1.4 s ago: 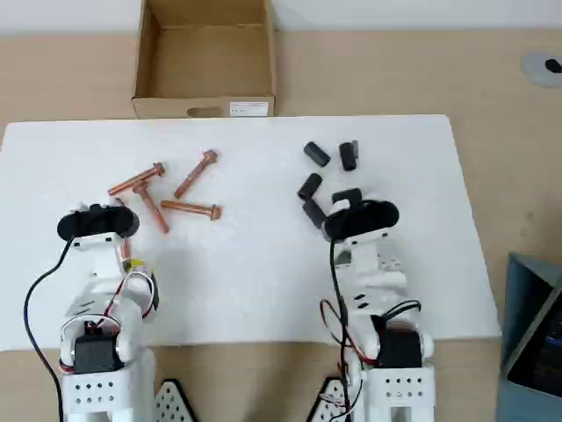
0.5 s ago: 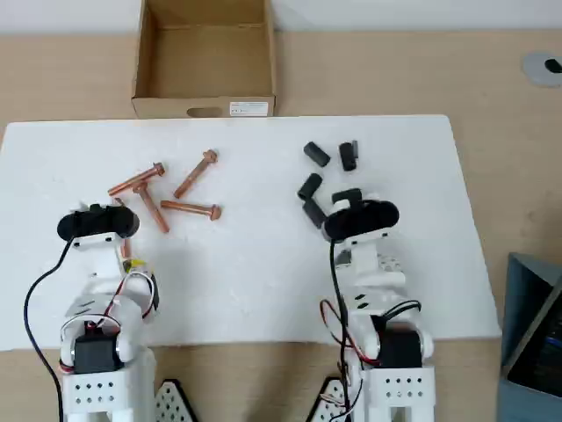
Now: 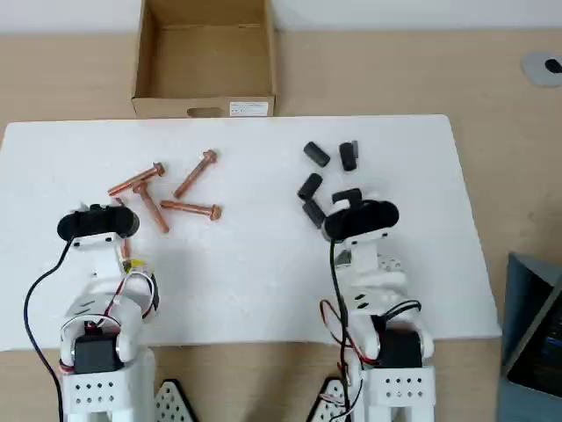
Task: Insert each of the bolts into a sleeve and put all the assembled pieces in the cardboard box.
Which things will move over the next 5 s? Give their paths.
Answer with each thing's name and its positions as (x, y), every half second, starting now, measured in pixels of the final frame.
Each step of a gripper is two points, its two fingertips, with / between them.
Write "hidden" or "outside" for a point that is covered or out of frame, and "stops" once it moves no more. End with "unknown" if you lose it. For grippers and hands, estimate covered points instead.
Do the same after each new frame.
left gripper: (126, 264)/(134, 262) (120, 253)/(129, 251) (115, 243)/(124, 240) (110, 232)/(119, 229) (107, 217)/(122, 207) (95, 217)/(120, 186) (95, 211)/(121, 179) stops
right gripper: (349, 241)/(358, 239) (357, 232)/(367, 230) (364, 222)/(376, 220) (372, 213)/(385, 211) (362, 174)/(382, 171) (346, 151)/(378, 146) (340, 152)/(374, 146) (339, 154)/(372, 149) (338, 156)/(370, 152) (340, 157)/(365, 153) (342, 156)/(358, 153)

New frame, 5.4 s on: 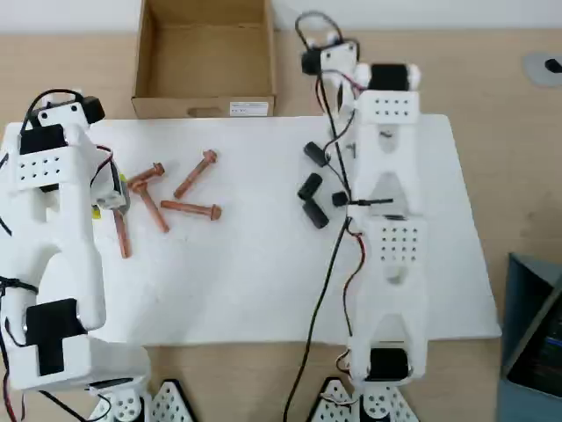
copper bolt: (196, 174) (196, 174) (196, 174) (196, 174) (196, 174) (200, 175) (202, 175) (193, 147) (177, 190) (168, 218) (170, 224)
left gripper: (96, 213)/(122, 181) (126, 193)/(157, 170) (158, 178)/(189, 160) (185, 166)/(216, 152) (191, 164)/(220, 150) (198, 161)/(220, 154) (204, 157)/(218, 158) (189, 128)/(201, 128) (173, 168)/(186, 167) (162, 197)/(176, 193) (158, 207)/(172, 202)
right gripper: (343, 130)/(359, 127) (374, 134)/(391, 132) (385, 174)/(403, 171) (390, 212)/(407, 209) (390, 212)/(407, 208) (390, 212)/(407, 208) (390, 212)/(407, 208) (396, 210)/(414, 207) (398, 229)/(416, 227) (378, 239)/(396, 236) (328, 236)/(344, 229)

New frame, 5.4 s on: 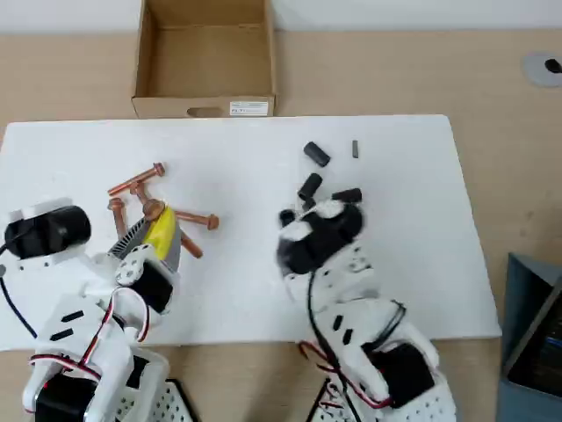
black sleeve: (291, 222) (253, 249) (237, 260) (236, 258) (237, 258) (239, 258) (241, 259) (241, 259) (240, 259) (245, 248) (286, 204)
copper bolt: (172, 229) (188, 217) (205, 219) (208, 222) (210, 224) (224, 240) (233, 254) (233, 254) (243, 265) (252, 255) (292, 213)
left gripper: (155, 215)/(169, 209) (169, 205)/(183, 199) (185, 206)/(200, 200) (188, 207)/(203, 202) (189, 210)/(204, 205) (205, 226)/(219, 223) (211, 241)/(233, 238) (204, 243)/(240, 238) (199, 252)/(225, 250) (167, 242)/(178, 244) (130, 258)/(139, 257)
right gripper: (287, 233)/(303, 223) (251, 260)/(264, 248) (236, 270)/(248, 257) (235, 269)/(248, 256) (235, 269)/(248, 256) (236, 269)/(249, 256) (238, 270)/(250, 257) (238, 270)/(250, 257) (237, 270)/(250, 256) (243, 260)/(257, 247) (281, 217)/(297, 206)

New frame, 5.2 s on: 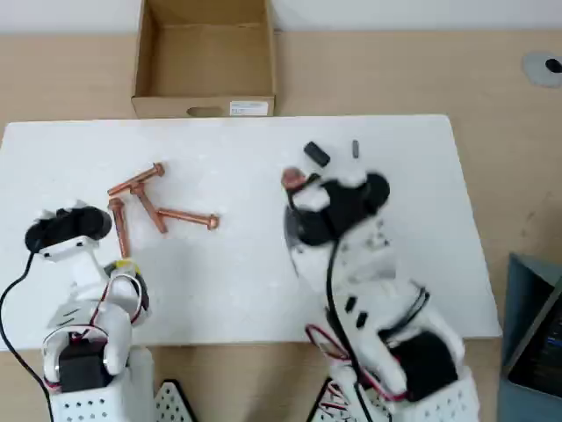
black sleeve: (299, 190) hidden hidden hidden hidden hidden hidden hidden (233, 94) stops
copper bolt: (306, 199) hidden hidden hidden hidden hidden hidden hidden (234, 96) stops
left gripper: (118, 264)/(126, 261) (122, 276)/(131, 274) stops
right gripper: (293, 203)/(310, 193) (250, 124)/(264, 115) (228, 94)/(241, 85) (214, 82)/(226, 73) (207, 75)/(229, 63) (209, 72)/(234, 59) (222, 72)/(247, 59) (241, 76)/(264, 62) (270, 128)/(295, 114) (285, 180)/(311, 165) (295, 208)/(322, 192)

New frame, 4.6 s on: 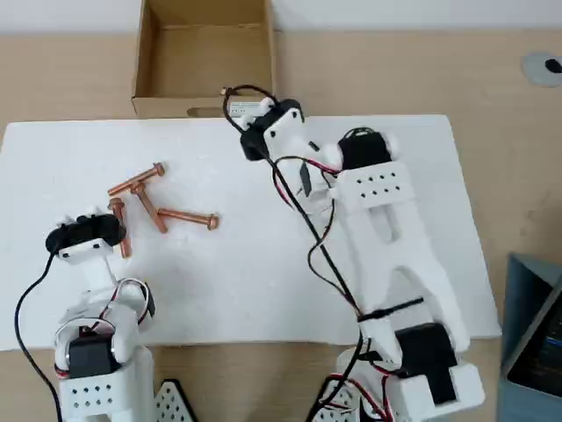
black sleeve: hidden (315, 214) (315, 214) (318, 213) (316, 207) hidden hidden (402, 223) (401, 233) stops
left gripper: (123, 280)/(132, 278) (123, 280)/(132, 278) (123, 280)/(132, 278) (123, 280)/(132, 278) (123, 280)/(132, 278) (123, 280)/(132, 278) (123, 278)/(132, 276) (112, 253)/(122, 251) (105, 229)/(116, 226) (151, 214)/(167, 228) (182, 199)/(189, 231)
right gripper: (289, 194)/(315, 178) (298, 214)/(325, 197) (306, 218)/(328, 202) (310, 216)/(324, 207) (308, 209)/(322, 200) (313, 175)/(328, 167) (375, 193)/(393, 191) (393, 229)/(411, 230) (393, 237)/(410, 239) stops

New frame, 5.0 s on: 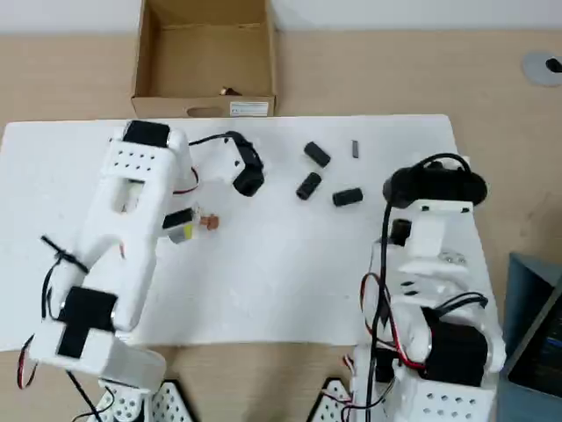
black sleeve: (400, 233) (400, 232) (400, 232) (400, 232) (401, 231) (404, 229) (399, 234) (387, 231) (338, 243) (277, 250) (248, 260)
copper bolt: (189, 217) (189, 217) (189, 217) (191, 213) (195, 205) (205, 180) (193, 222) (165, 238) (152, 247) (151, 224) (180, 225)
left gripper: (182, 199)/(189, 231) (191, 194)/(198, 222) (200, 193)/(207, 219) (208, 199)/(215, 214) (212, 190)/(220, 200) (220, 161)/(232, 169) (204, 199)/(218, 203) (161, 218)/(176, 215) (138, 236)/(152, 229) (130, 217)/(144, 207) (160, 217)/(174, 208)
right gripper: (391, 237)/(408, 239) (391, 237)/(408, 238) (391, 236)/(408, 238) (391, 236)/(408, 238) (392, 235)/(410, 237) (394, 233)/(413, 235) (390, 238)/(409, 238) (378, 236)/(397, 235) (332, 251)/(350, 244) (274, 261)/(288, 249) (247, 271)/(259, 258)

